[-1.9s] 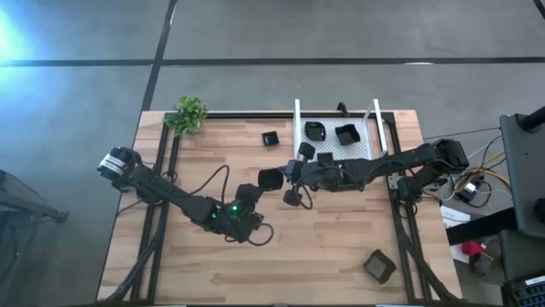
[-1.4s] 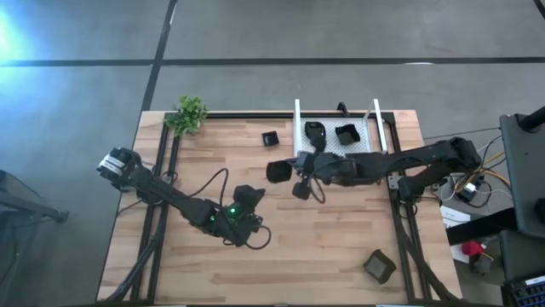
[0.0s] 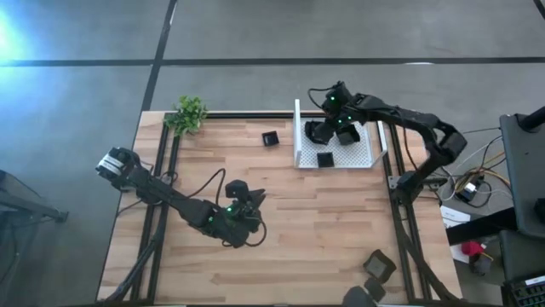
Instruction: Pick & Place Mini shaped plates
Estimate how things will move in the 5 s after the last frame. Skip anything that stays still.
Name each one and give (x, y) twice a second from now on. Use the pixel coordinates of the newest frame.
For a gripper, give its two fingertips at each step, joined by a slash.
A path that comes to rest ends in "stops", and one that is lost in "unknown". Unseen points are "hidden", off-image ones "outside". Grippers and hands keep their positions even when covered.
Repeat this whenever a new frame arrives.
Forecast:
robot's left gripper: (263, 190)/(265, 194) (263, 190)/(265, 194) (263, 190)/(265, 194) (263, 190)/(264, 194) (263, 190)/(264, 194) (264, 190)/(265, 194) (265, 190)/(267, 194) (274, 205)/(275, 211) stops
robot's right gripper: (326, 125)/(326, 125) (323, 126)/(323, 126) (320, 123)/(320, 123) (320, 123)/(320, 123) (320, 123)/(323, 120) (330, 134)/(330, 134) (344, 195)/(344, 195) (364, 233)/(364, 233) (385, 246)/(385, 246) (385, 253)/(387, 250) (382, 254)/(386, 250)

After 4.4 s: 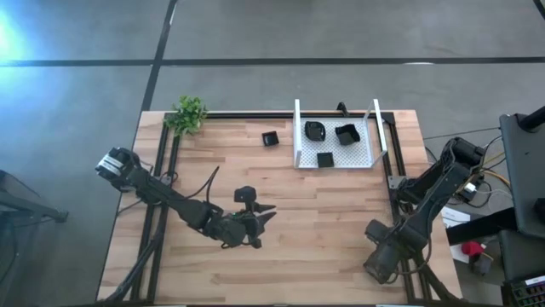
black angular mini plate: (380, 266) (380, 266) (380, 266) (380, 266) (379, 266) (379, 265) (372, 253) (350, 208) (344, 170) (343, 134) (342, 127)
robot's left gripper: (275, 206)/(275, 212) (275, 206)/(275, 212) (275, 206)/(275, 212) (275, 206)/(275, 212) (275, 206)/(275, 212) (274, 206)/(275, 212) (274, 206)/(275, 212) (274, 206)/(275, 212) (274, 206)/(275, 212) (276, 202)/(277, 208) (270, 191)/(273, 196)
robot's right gripper: (387, 251)/(388, 249) (383, 252)/(387, 248) (381, 258)/(383, 255) (387, 255)/(390, 252) (386, 256)/(388, 253) (383, 257)/(384, 255) (374, 247)/(374, 246) (359, 199)/(359, 199) (356, 149)/(356, 149) (354, 120)/(354, 120) (354, 122)/(354, 122)

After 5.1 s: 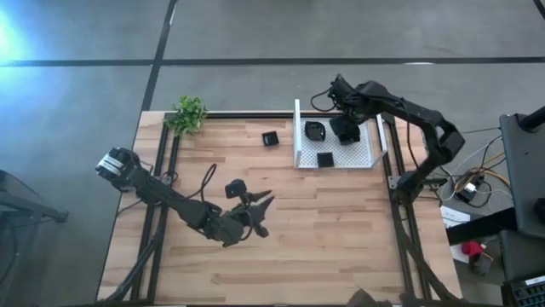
robot's left gripper: (270, 191)/(273, 196) (270, 191)/(273, 196) (270, 191)/(273, 196) (270, 191)/(273, 196) (270, 191)/(273, 196) (270, 191)/(273, 196) (270, 171)/(273, 176) (264, 144)/(267, 148) (254, 128)/(258, 131) (258, 136)/(262, 138) (261, 138)/(264, 140)
robot's right gripper: (353, 123)/(353, 123) (348, 128)/(348, 128) (349, 128)/(349, 128) (349, 128)/(349, 128) (348, 128)/(349, 127) (349, 124)/(353, 121) (349, 120)/(351, 118) (339, 140)/(340, 138) (334, 147)/(336, 145) stops

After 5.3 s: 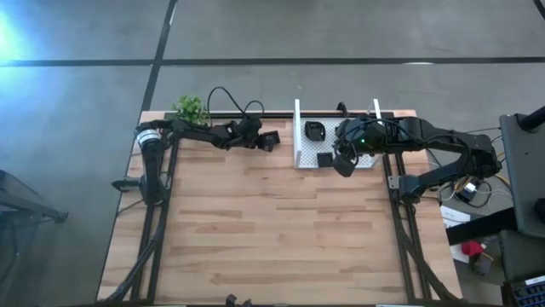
small black square dish: (272, 138) (272, 138) (272, 139) (275, 141) (276, 142) (276, 142) (276, 142) (276, 142) (276, 140) (277, 142) (288, 159)
robot's left gripper: (262, 138)/(266, 139) (262, 138)/(266, 138) (264, 140)/(267, 141) (266, 139)/(266, 139) (267, 138)/(267, 138) (266, 138)/(267, 139) (265, 140)/(268, 141) (267, 141)/(267, 141) (269, 137)/(269, 137) (268, 143)/(268, 143) (280, 163)/(280, 163)
robot's right gripper: (333, 147)/(335, 144) (332, 146)/(334, 144) (332, 146)/(333, 143) (332, 146)/(333, 143) (332, 146)/(333, 143) (332, 146)/(333, 143) (332, 146)/(333, 143) (332, 146)/(333, 143) (332, 146)/(333, 143) (324, 158)/(324, 155) (312, 173)/(312, 170)

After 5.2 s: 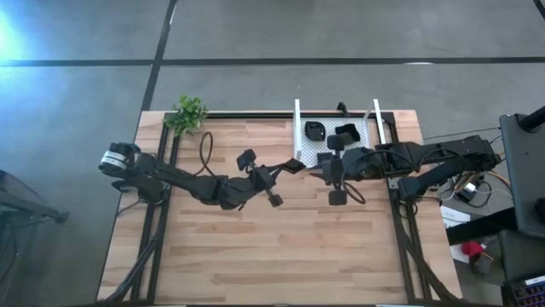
small black square dish: (293, 166) (294, 168) (294, 170) (294, 170) (294, 172) (302, 172) (318, 163) (325, 159) stops
robot's right gripper: (311, 174)/(311, 170) (304, 172)/(304, 169) (302, 172)/(302, 169) (303, 170)/(303, 170) (302, 170)/(302, 170) (307, 168)/(307, 167) (323, 160)/(323, 160) (339, 150)/(339, 150) (332, 151)/(332, 151) (333, 151)/(333, 151) (343, 160)/(343, 160)

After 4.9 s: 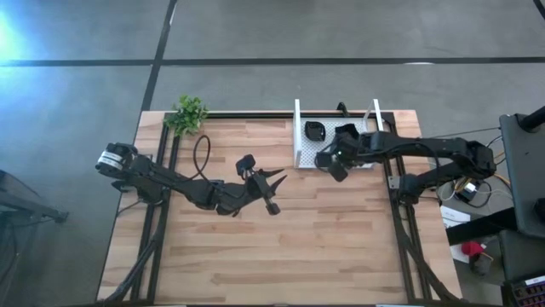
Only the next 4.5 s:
robot's right gripper: (343, 159)/(343, 159) (344, 162)/(346, 161) (339, 169)/(343, 165) (339, 170)/(343, 166) (339, 170)/(343, 166) (339, 166)/(343, 163) (340, 167)/(344, 164) (342, 168)/(345, 166) (344, 166)/(344, 166) (339, 165)/(339, 165)

